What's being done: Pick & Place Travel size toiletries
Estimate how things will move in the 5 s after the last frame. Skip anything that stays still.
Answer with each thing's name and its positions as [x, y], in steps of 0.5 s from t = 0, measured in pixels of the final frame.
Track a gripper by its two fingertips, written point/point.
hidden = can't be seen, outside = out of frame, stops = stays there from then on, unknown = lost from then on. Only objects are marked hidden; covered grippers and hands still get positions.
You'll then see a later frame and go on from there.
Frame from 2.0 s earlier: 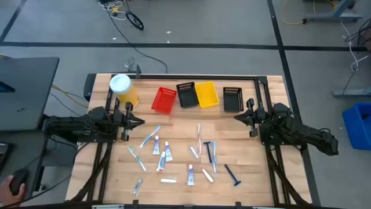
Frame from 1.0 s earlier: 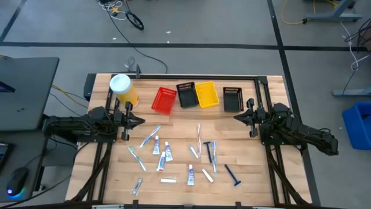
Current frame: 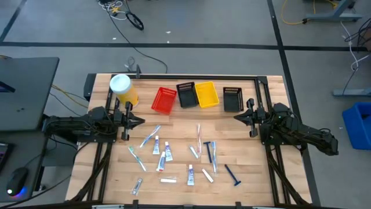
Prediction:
wrapped blue toothbrush: [150, 136] [150, 136] [150, 136] [150, 136] [150, 136] [150, 136] [150, 137] [151, 136] [158, 131] [164, 114] [168, 101]
robot's left gripper: [145, 121]/[145, 122] [145, 121]/[145, 122] [143, 116]/[143, 118] [145, 109]/[145, 114] [157, 113]/[158, 117] [155, 129]/[157, 133] [152, 132]/[155, 135] [154, 133]/[155, 134] [159, 130]/[159, 130] [170, 112]/[170, 112] [173, 92]/[173, 92]
robot's right gripper: [234, 117]/[234, 117] [234, 117]/[234, 117] [234, 117]/[234, 117] [237, 102]/[237, 102] [236, 104]/[236, 102] [229, 111]/[230, 104] [226, 113]/[227, 106] stops

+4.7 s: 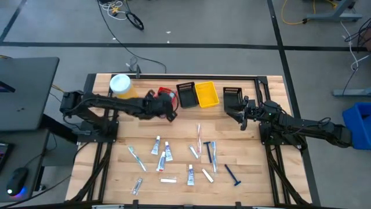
robot's left gripper: [169, 100]/[169, 101] [171, 91]/[171, 92] [169, 93]/[171, 95] [168, 97]/[171, 100] [171, 102]/[173, 106] [174, 122]/[175, 127] [176, 151]/[176, 156] [169, 173]/[169, 179] [169, 180]/[169, 185] [166, 177]/[166, 182] [166, 178]/[166, 183]

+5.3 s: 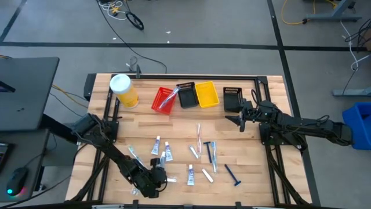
small white wrapped packet: [168, 180] [172, 172] [181, 157] hidden hidden hidden [187, 100] stops
robot's left gripper: [166, 177]/[166, 182] [168, 172]/[168, 175] [186, 149]/[187, 152] [189, 103]/[191, 105] [186, 94]/[187, 96] [186, 99]/[187, 101] [184, 98]/[187, 101] [184, 95]/[187, 99] [171, 101]/[173, 104] [167, 100]/[169, 102] [172, 99]/[174, 100]
robot's right gripper: [225, 116]/[226, 109] [225, 116]/[226, 109] [225, 116]/[226, 109] [225, 116]/[226, 110] [225, 115]/[226, 107] [224, 116]/[226, 109] [224, 116]/[226, 109] [224, 116]/[226, 109] [224, 117]/[226, 111] [224, 120]/[224, 113] [219, 128]/[218, 120]

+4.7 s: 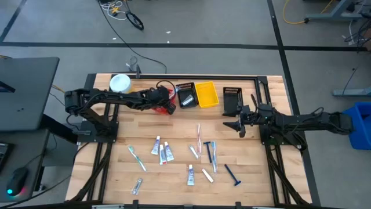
robot's left gripper: [169, 98]/[171, 100] [174, 102]/[176, 103] [184, 93]/[186, 95] [184, 98]/[185, 100] [181, 125]/[182, 128] [179, 127]/[181, 130] stops
robot's right gripper: [223, 123]/[222, 115] [216, 131]/[215, 122] [207, 139]/[207, 131] [203, 145]/[203, 137] [206, 152]/[206, 143] [208, 156]/[209, 148] [209, 154]/[211, 147] [208, 153]/[210, 146] [207, 151]/[210, 144] [204, 149]/[207, 143] [205, 149]/[209, 142]

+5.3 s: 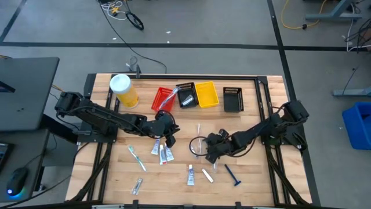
dark blue razor: hidden hidden hidden [204, 120] [205, 107] [205, 94] stops
wrapped blue and white toothbrush: [216, 156] [219, 155] [220, 154] stops
robot's left gripper: [179, 127]/[180, 129] [179, 127]/[180, 129] [179, 127]/[180, 129] [173, 122]/[175, 124] [172, 114]/[174, 116] [171, 112]/[173, 114] [168, 110]/[170, 112] [167, 102]/[169, 104] [163, 106]/[165, 108] [171, 104]/[173, 106] [173, 120]/[175, 122]
robot's right gripper: [206, 148]/[210, 142] [207, 146]/[209, 142] [207, 140]/[208, 138] [205, 129]/[206, 128] [203, 97]/[204, 96] [204, 94]/[205, 93] [203, 95]/[206, 93] [200, 96]/[202, 92] [199, 117]/[200, 111] [201, 132]/[201, 123] [207, 147]/[207, 139]

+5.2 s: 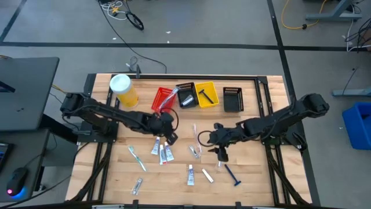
robot's left gripper: [172, 127]/[174, 129] [171, 140]/[173, 142] [171, 140]/[173, 144] [171, 139]/[173, 143] [171, 138]/[173, 143] [172, 135]/[173, 140] [176, 140]/[177, 145] [164, 142]/[167, 145] [158, 144]/[162, 146] [152, 144]/[157, 146] [154, 145]/[158, 146]
robot's right gripper: [209, 151]/[208, 143] [208, 156]/[207, 146] [207, 155]/[205, 146] [209, 156]/[206, 147] [219, 155]/[219, 147] [221, 161]/[219, 153] [210, 176]/[206, 166] [210, 173]/[207, 164] [220, 155]/[219, 146] [230, 140]/[230, 130] [229, 136]/[230, 126]

